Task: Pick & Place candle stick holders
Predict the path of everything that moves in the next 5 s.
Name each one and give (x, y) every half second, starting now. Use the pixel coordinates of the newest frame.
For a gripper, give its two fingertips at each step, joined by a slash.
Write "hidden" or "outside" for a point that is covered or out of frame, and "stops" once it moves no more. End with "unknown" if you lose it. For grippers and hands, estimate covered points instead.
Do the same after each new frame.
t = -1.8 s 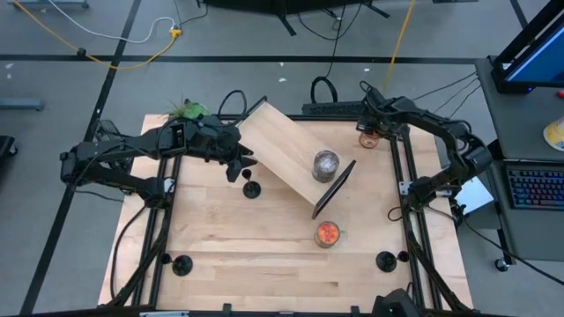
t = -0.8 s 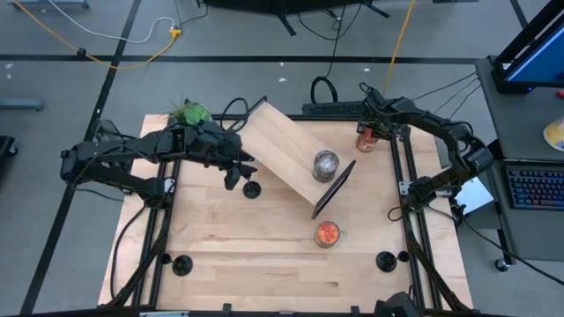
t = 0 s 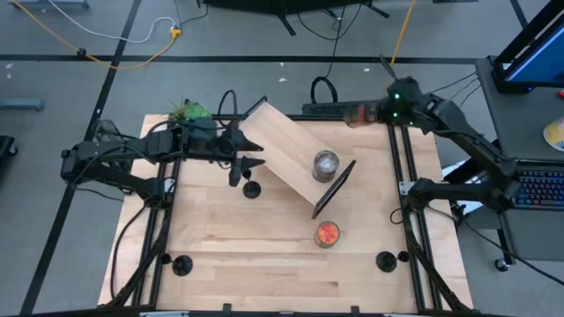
can with orange fruit lid: (360, 115) (322, 114) (299, 132) (287, 142) (284, 147) (282, 150) (281, 150) (284, 155) (296, 168) (302, 171) (304, 172)
robot's left gripper: (265, 149)/(266, 161) (274, 144)/(276, 156) (274, 131)/(279, 153) (278, 134)/(284, 159) (289, 140)/(293, 165) (291, 145)/(294, 167) (286, 144)/(291, 165) (286, 150)/(292, 170) (302, 163)/(308, 184) (305, 166)/(314, 184) (309, 166)/(319, 183)
robot's right gripper: (374, 112)/(374, 112) (334, 109)/(334, 109) (308, 125)/(309, 125) (299, 134)/(299, 134) (295, 141)/(295, 141) (295, 143)/(295, 143) (295, 143)/(295, 142) (304, 140)/(306, 137) (350, 113)/(353, 111) (361, 126)/(364, 124) (368, 131)/(371, 129)

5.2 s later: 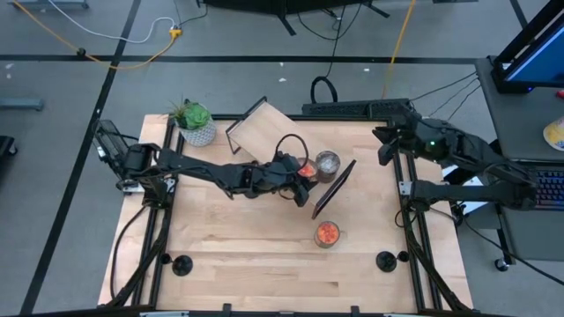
robot's left gripper: (308, 164)/(319, 181) (308, 164)/(320, 181) (310, 168)/(321, 187) (311, 170)/(321, 190) (312, 169)/(322, 189) (314, 168)/(323, 188) (320, 160)/(329, 183) (294, 144)/(303, 169) (271, 166)/(279, 193) (245, 177)/(250, 203) (221, 176)/(220, 202)
robot's right gripper: (373, 130)/(375, 128) (373, 131)/(375, 128) (371, 131)/(374, 129) (371, 131)/(374, 128) (371, 131)/(374, 129) (371, 131)/(373, 129) (371, 131)/(373, 129) (369, 135)/(371, 132) (356, 165)/(357, 162) (347, 202)/(347, 202) (348, 220)/(348, 220)

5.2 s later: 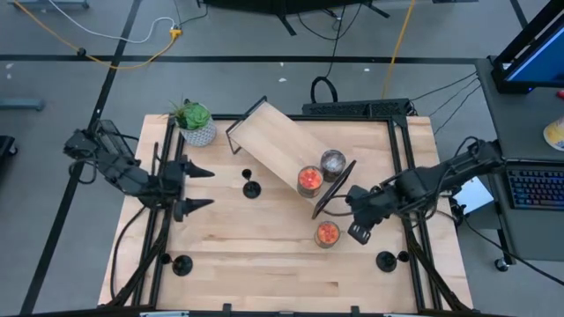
can with orange fruit lid: (327, 234) (327, 234) (327, 234) (328, 234) (331, 235) (331, 240) (333, 246) (332, 241) (327, 218) (320, 154) (316, 129)
robot's left gripper: (216, 175)/(214, 201) (211, 174)/(209, 199) (211, 174)/(209, 198) (211, 173)/(209, 198) (211, 173)/(209, 198) (215, 175)/(212, 199) (233, 193)/(229, 218) (238, 197)/(234, 223) stops
robot's right gripper: (354, 224)/(354, 224) (354, 226)/(358, 222) (348, 231)/(359, 222) (335, 234)/(345, 227) (337, 232)/(345, 226) (341, 229)/(342, 229) (344, 231)/(344, 231) (337, 243)/(337, 242) (335, 203)/(335, 203) (331, 140)/(331, 140) (323, 117)/(323, 117)

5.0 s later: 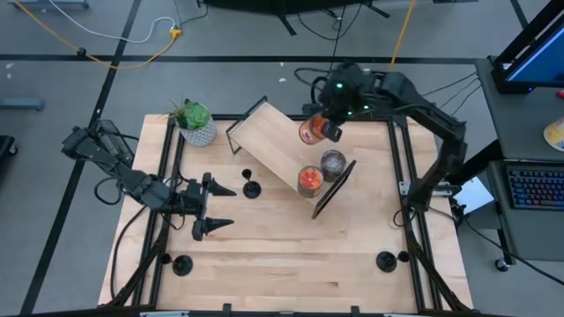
can with orange fruit lid: (316, 129) (307, 142) (304, 152) (304, 157) (307, 160) stops
robot's left gripper: (238, 195)/(234, 221) (240, 191)/(236, 218) (240, 189)/(238, 215) (240, 192)/(237, 218) (240, 192)/(237, 218) (240, 192)/(237, 218) (241, 197)/(235, 224) (226, 202)/(214, 229) (220, 205)/(205, 231) stops
robot's right gripper: (323, 117)/(323, 117) (311, 131)/(311, 131) (306, 141)/(306, 141) (307, 143)/(307, 143) (308, 148)/(308, 147) (306, 149)/(306, 145) (311, 141)/(312, 137) (338, 174)/(338, 174) (379, 230)/(379, 230) (410, 251)/(410, 251) (413, 256)/(419, 253)

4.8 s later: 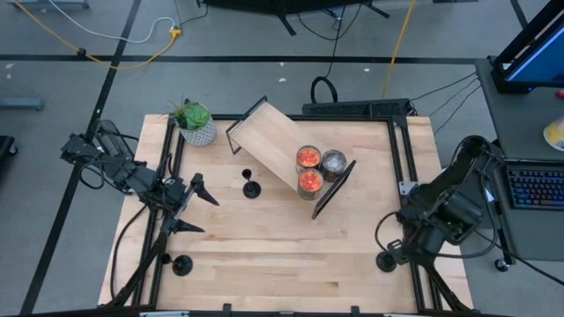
black candlestick holder: (392, 261) (392, 261) (392, 261) (392, 261) (392, 261) (387, 265) (362, 262) (318, 241) (284, 211) (292, 145) (289, 117)
robot's left gripper: (219, 205)/(205, 231) (219, 205)/(205, 231) (219, 205)/(205, 231) (219, 205)/(205, 231) (219, 205)/(205, 231) (219, 206)/(205, 232) (219, 206)/(205, 232) (219, 206)/(205, 232) (219, 206)/(205, 232) (222, 193)/(210, 221) (214, 153)/(216, 185)
robot's right gripper: (414, 255)/(417, 254) (409, 256)/(420, 251) (407, 253)/(417, 248) (404, 253)/(415, 248) (402, 255)/(408, 252) (398, 259)/(398, 258) (367, 257)/(367, 257) (322, 242)/(322, 241) (307, 205)/(307, 204) (323, 132)/(323, 132) (313, 114)/(313, 114)

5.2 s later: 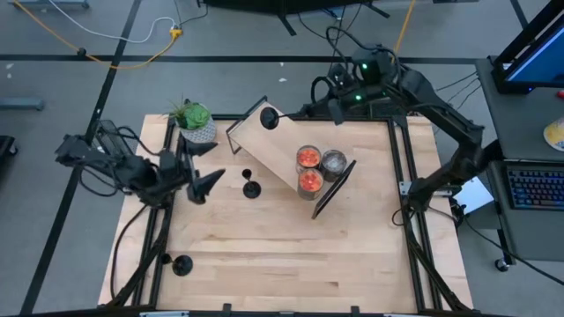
black candlestick holder: (285, 115) (286, 122) (285, 130) (285, 131) (285, 131) (285, 133) stops
robot's left gripper: (218, 143)/(225, 169) (248, 124)/(259, 149) (286, 118)/(292, 142) (295, 119)/(300, 141) (300, 120)/(303, 142) (297, 111)/(305, 132) (298, 113)/(306, 134) (301, 119)/(306, 137) (304, 128)/(306, 135) stops
robot's right gripper: (308, 110)/(308, 110) (307, 114)/(307, 114) (305, 122)/(305, 122) (306, 123)/(306, 123) (306, 123)/(306, 123) (306, 125)/(306, 125) (305, 128)/(305, 128) (304, 132)/(304, 132) (304, 132)/(304, 132) (303, 132)/(303, 131) (301, 131)/(301, 128)

